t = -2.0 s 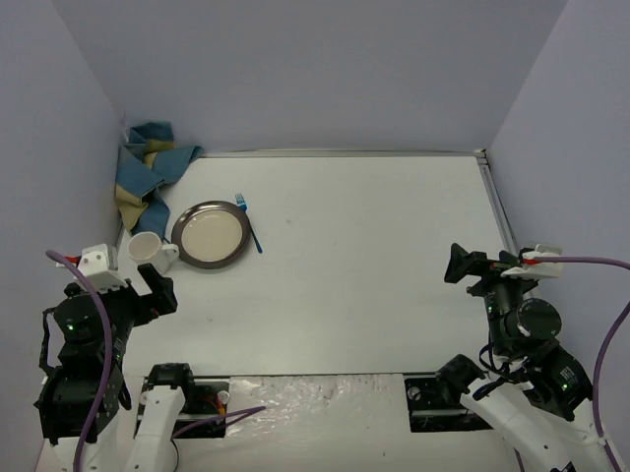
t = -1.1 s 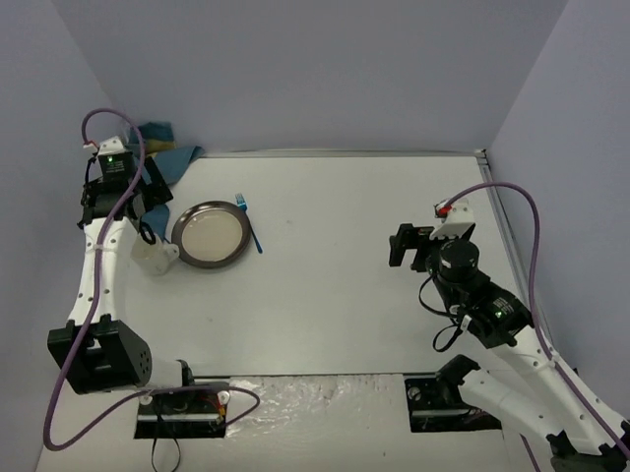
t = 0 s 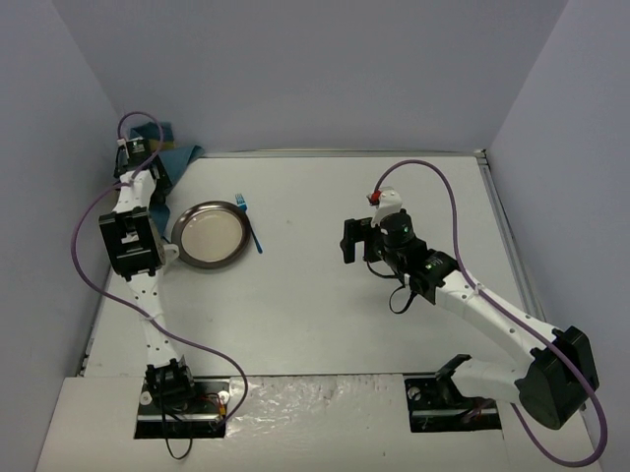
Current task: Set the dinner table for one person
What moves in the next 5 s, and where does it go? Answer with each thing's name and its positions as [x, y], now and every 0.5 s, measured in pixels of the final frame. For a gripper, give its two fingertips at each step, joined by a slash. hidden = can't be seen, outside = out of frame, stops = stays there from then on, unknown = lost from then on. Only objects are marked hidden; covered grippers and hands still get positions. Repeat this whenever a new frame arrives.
blue and tan placemat: [150, 175] [153, 174] [189, 144] [335, 195] [380, 293] stops
robot's left gripper: [146, 196]/[162, 190] [154, 188]/[157, 187] [164, 87]/[167, 86] [338, 159]/[341, 160] [301, 233]/[332, 244] [284, 263]/[312, 273] [281, 291]/[295, 294] [277, 301]/[286, 301] stops
robot's right gripper: [341, 243]/[376, 235] [341, 242]/[376, 234] [351, 232]/[388, 225] [404, 224]/[446, 227] [396, 237]/[437, 242] [377, 261]/[412, 265] [351, 290]/[378, 287] [338, 306]/[365, 299] [358, 307]/[387, 308] [359, 306]/[382, 309] [365, 304]/[374, 306]

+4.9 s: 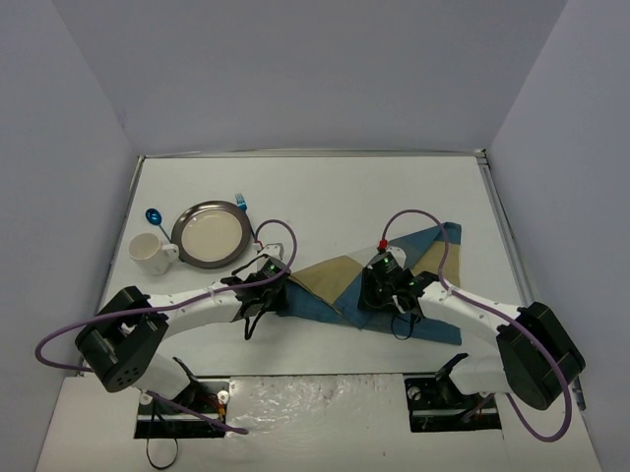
blue and tan placemat: [384, 291] [383, 289] [381, 284] [377, 276] [374, 272] stops
robot's left gripper: [280, 299]/[285, 299] [280, 300]/[284, 300] [281, 300]/[284, 300] [280, 301]/[284, 301] [282, 300]/[285, 300] [286, 291]/[289, 291] [287, 287]/[290, 288] [285, 293]/[288, 293] [284, 296]/[288, 296] [287, 292]/[291, 292] [285, 270]/[301, 272]
robot's right gripper: [360, 304]/[378, 307] [365, 294]/[367, 295] [355, 242]/[357, 243] [352, 214]/[353, 215] [331, 188]/[351, 188] [351, 213]/[380, 207] [327, 215]/[347, 196] [320, 221]/[333, 200] [326, 210]/[327, 209] [329, 198]/[332, 194] [368, 178]/[396, 170]

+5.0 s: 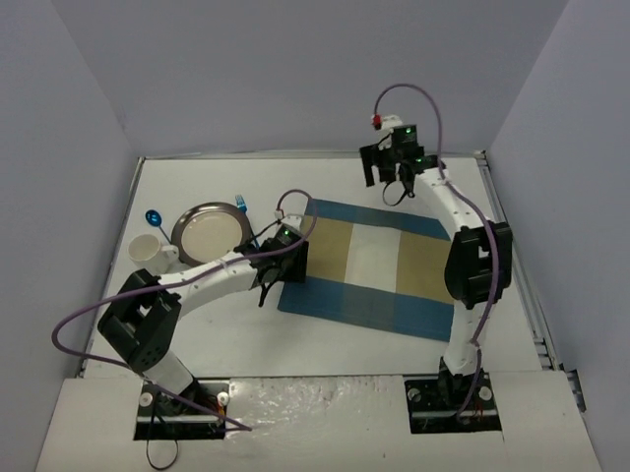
blue and tan placemat: [375, 269] [375, 269] [375, 268] [375, 266] [376, 257] [378, 250] stops
robot's left gripper: [285, 270]/[301, 272] [286, 241]/[310, 246] [290, 241]/[314, 247] [298, 240]/[308, 242] [302, 241]/[305, 241] [306, 263]/[308, 263] [312, 269]/[314, 268] [301, 274]/[317, 271] [300, 236]/[315, 236] [298, 246]/[309, 247] [295, 250]/[305, 251]
robot's right gripper: [368, 178]/[396, 170] [430, 252]/[459, 264] [447, 260]/[473, 278] [448, 266]/[458, 274] [450, 254]/[452, 255] [442, 211]/[444, 212] [432, 202]/[434, 203] [425, 192]/[446, 196] [447, 179]/[473, 192] [447, 211]/[466, 227] [449, 221]/[466, 237]

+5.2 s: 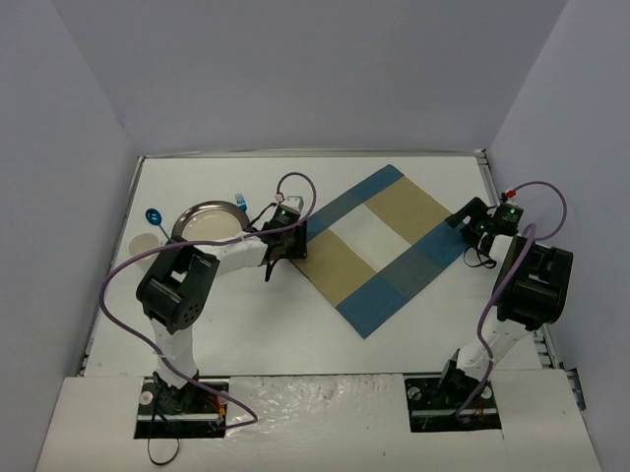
metal-rimmed plate: [211, 234] [211, 234] [211, 234] [211, 234] [211, 234] [211, 234] [211, 234] [211, 234] [214, 238] [231, 233] [285, 206]
robot's left gripper: [294, 251]/[305, 252] [288, 235]/[313, 235] [231, 234]/[267, 226] [199, 300]/[223, 275] [214, 284]/[226, 256] [215, 273]/[221, 248] [219, 263]/[221, 249] [219, 259]/[220, 255] [213, 261]/[213, 258] [220, 262]/[221, 259] [262, 227]/[263, 224]
robot's right gripper: [449, 221]/[466, 238] [454, 190]/[478, 208] [387, 173]/[415, 179] [359, 220]/[379, 225] [359, 226]/[378, 228] [359, 228]/[378, 229] [359, 228]/[378, 229] [360, 227]/[379, 227] [361, 228]/[380, 228] [363, 229]/[384, 228] [376, 221]/[399, 219]

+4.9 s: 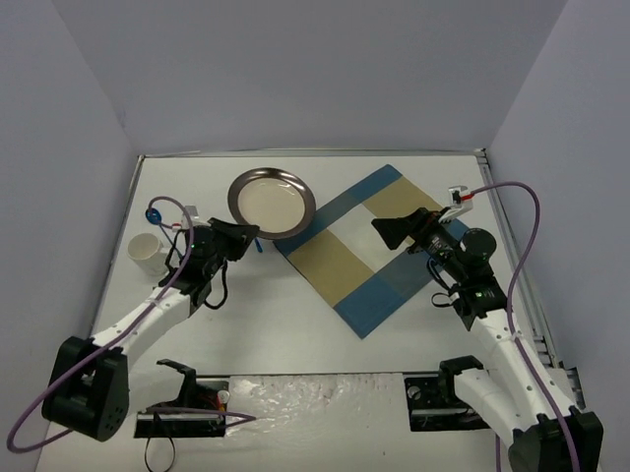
metal-rimmed plate: [272, 204] [368, 219] [379, 225] [383, 226] [381, 229] [380, 233] stops
robot's left gripper: [256, 229]/[257, 226] [343, 234]/[345, 232] [355, 240]/[356, 238] [357, 241]/[359, 239] [356, 246]/[358, 244] [356, 248]/[358, 245] [353, 254]/[363, 239] [339, 254]/[357, 236] [229, 227]/[264, 215] [119, 262]/[152, 240] [119, 265]/[142, 247]
robot's right gripper: [375, 221]/[397, 219] [399, 216]/[429, 215] [399, 225]/[430, 224] [399, 227]/[431, 226] [398, 229]/[430, 229] [398, 230]/[430, 229] [398, 230]/[430, 229] [400, 230]/[432, 229] [396, 230]/[428, 230] [383, 237]/[414, 234] [375, 245]/[405, 239]

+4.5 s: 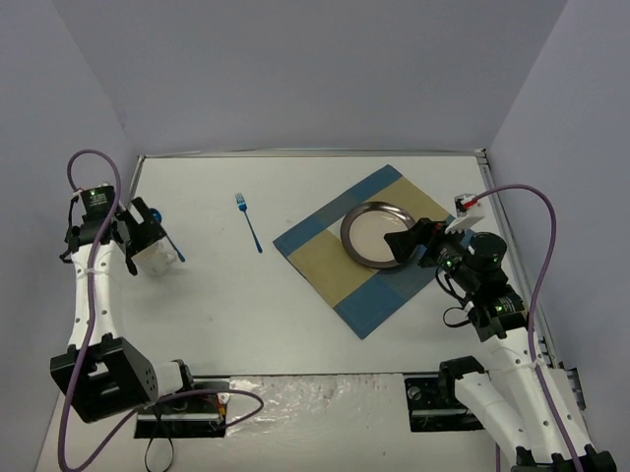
white mug: [151, 253] [151, 253] [151, 253] [152, 253] [160, 254] [216, 235] [258, 229] [262, 231] [261, 232] [260, 234] [277, 247]
robot's left gripper: [124, 259]/[158, 238] [119, 266]/[144, 247] [125, 263]/[138, 253] [129, 262]/[136, 257] [132, 260]/[136, 258] [192, 237]/[196, 236] [235, 225]/[239, 224] [242, 231]/[246, 230] [245, 232]/[249, 232] [243, 231]/[247, 230] [237, 220]/[252, 216]
robot's right gripper: [386, 235]/[416, 234] [375, 245]/[405, 238] [374, 247]/[404, 240] [374, 249]/[404, 243] [370, 251]/[400, 244] [335, 254]/[363, 237] [286, 261]/[309, 237] [271, 256]/[289, 235] [270, 247]/[280, 235] [273, 242]/[277, 237] [289, 258]/[293, 254]

